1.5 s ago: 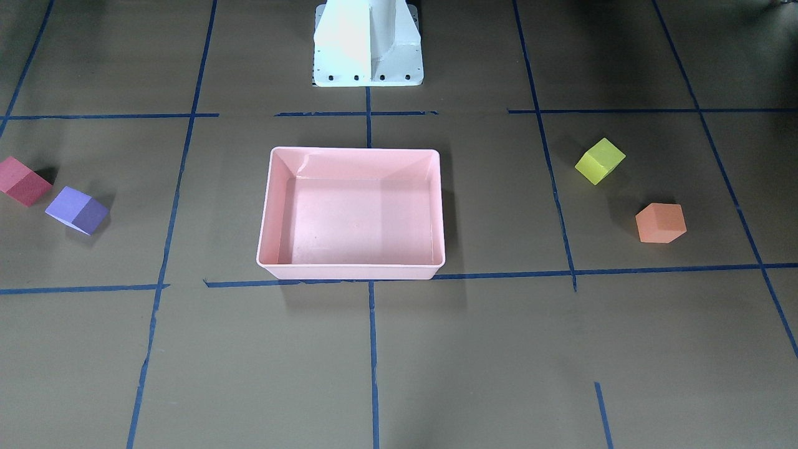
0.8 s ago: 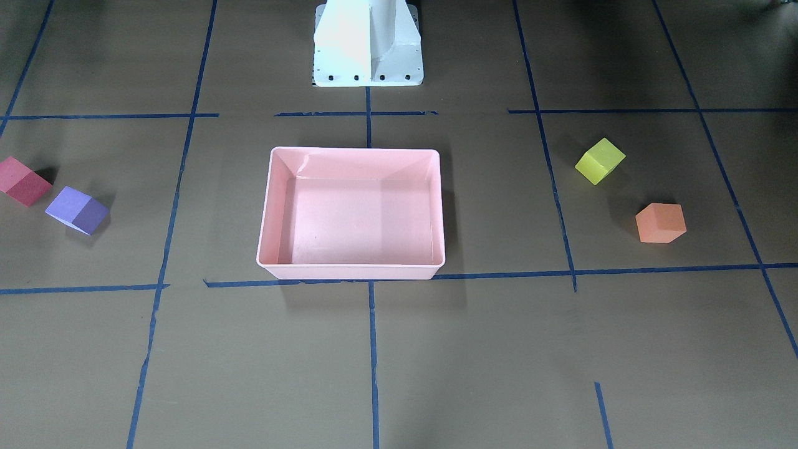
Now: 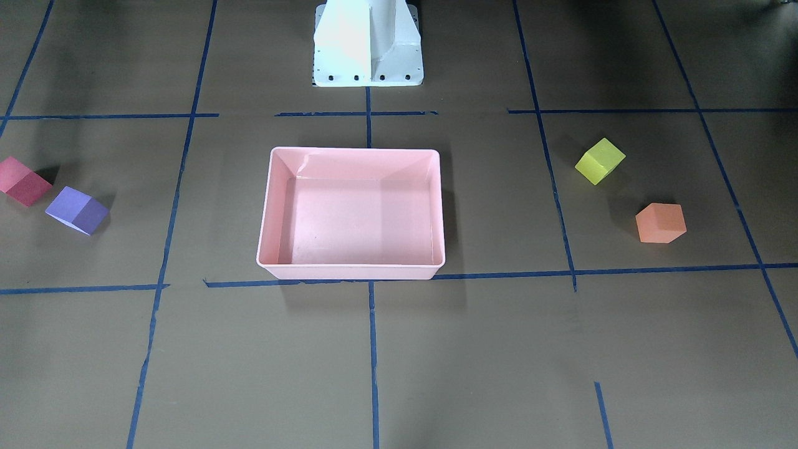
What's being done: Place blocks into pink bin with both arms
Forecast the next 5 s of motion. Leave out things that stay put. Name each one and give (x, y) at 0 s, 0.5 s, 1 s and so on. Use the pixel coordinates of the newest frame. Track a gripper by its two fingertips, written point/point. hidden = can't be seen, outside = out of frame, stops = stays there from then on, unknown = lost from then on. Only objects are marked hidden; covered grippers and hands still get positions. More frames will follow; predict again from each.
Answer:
purple block: (77, 210) (78, 210) (78, 210) (80, 211) (86, 211) (92, 212) (145, 202) (222, 188) (296, 187) (343, 210) (342, 231)
robot's left gripper: outside outside outside outside outside outside outside outside/(786, 146) outside/(780, 164) outside/(748, 176) (729, 207)/(684, 193)
robot's right gripper: outside (20, 181)/outside (58, 180)/(19, 215) (78, 182)/(42, 216) (90, 190)/(57, 223) (101, 200)/(75, 224) (139, 205)/(109, 220) (226, 190)/(191, 196) (325, 177)/(291, 176) (353, 176)/(303, 172) (279, 185)/(224, 189)

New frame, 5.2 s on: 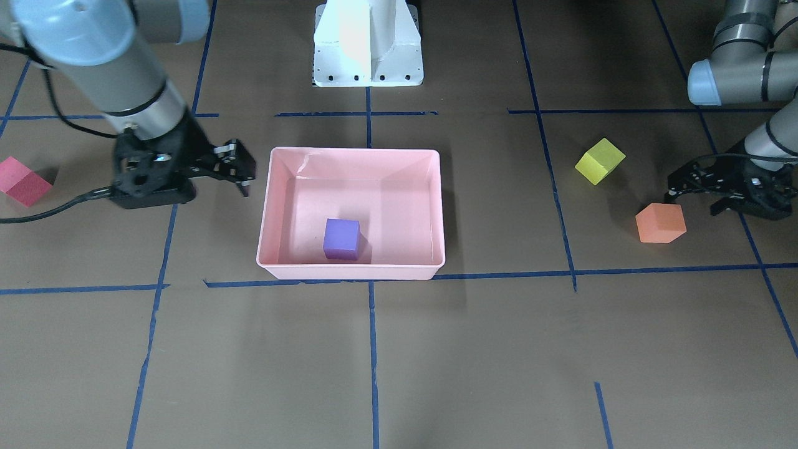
orange block: (661, 222) (661, 222) (661, 222) (647, 228) (634, 234) (575, 225) (493, 208) (411, 192) (414, 201) stops
robot's left gripper: (710, 212)/(667, 201) (688, 217)/(648, 209) (672, 222)/(633, 216) (652, 226)/(627, 221) (647, 239)/(620, 234) (586, 216)/(554, 215) (461, 185)/(429, 185) (431, 173)/(381, 173) stops
robot's right gripper: (248, 191)/(191, 198) (206, 199)/(147, 209) (199, 200)/(141, 210) (193, 200)/(135, 212) (168, 200)/(110, 215) (67, 183)/(7, 204) outside outside outside (18, 158)/outside (31, 162)/outside

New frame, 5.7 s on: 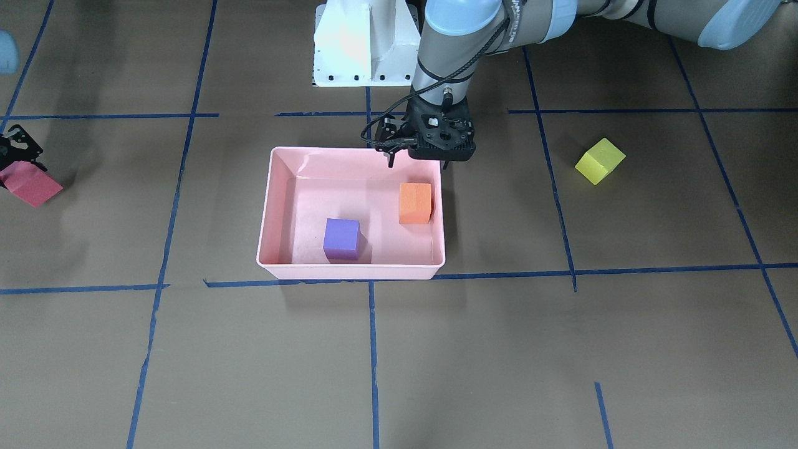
red block: (30, 183) (59, 186) (136, 173) (222, 165) (278, 181) (297, 186) stops
yellow block: (600, 161) (600, 161) (600, 161) (600, 161) (600, 161) (600, 161) (599, 161) (597, 161) (595, 161) (588, 159) (579, 156)
robot's left gripper: (440, 170)/(391, 168) (505, 172)/(457, 161) (586, 176)/(538, 158) (659, 181)/(610, 158) (679, 175)/(633, 151) (659, 171)/(619, 144) (640, 175)/(605, 148) (629, 175)/(597, 147) (612, 169)/(582, 143) (601, 169)/(575, 147) (587, 166)/(570, 150)
robot's right gripper: (43, 168)/(18, 187) (76, 173)/(46, 187) (148, 167)/(113, 174) (263, 149)/(229, 148) (324, 144)/(282, 136) (309, 136)/(259, 131) (257, 138)/(202, 138) (239, 141)/(184, 142) (238, 142)/(183, 143) (235, 142)/(179, 144) (190, 151)/(132, 160)

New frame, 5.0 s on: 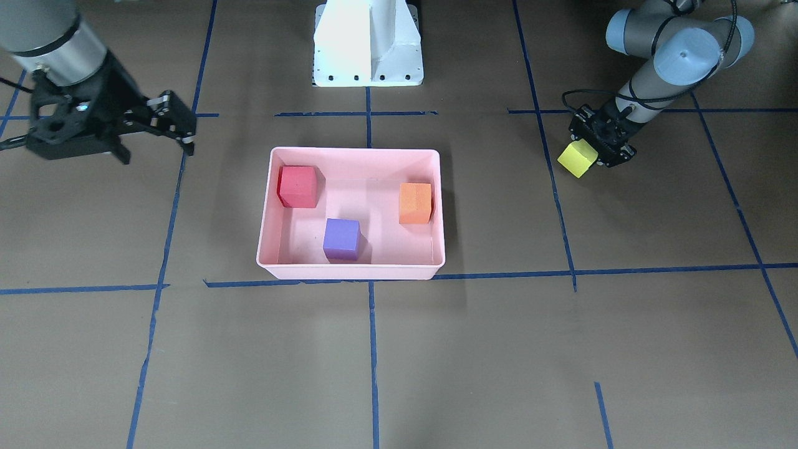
yellow block: (579, 156) (514, 157) (449, 158) (392, 167) (351, 194) (338, 203) stops
robot's left gripper: (587, 166)/(570, 150) (567, 176)/(547, 159) (493, 171)/(468, 158) (394, 161)/(364, 152) (387, 160)/(339, 148) (438, 169)/(391, 154) (585, 202)/(535, 185) (766, 191)/(712, 176) outside/(762, 151) outside/(767, 146) outside/(768, 141)
robot's right gripper: (190, 151)/(132, 160) (78, 169)/(16, 191) outside outside outside outside outside outside outside stops

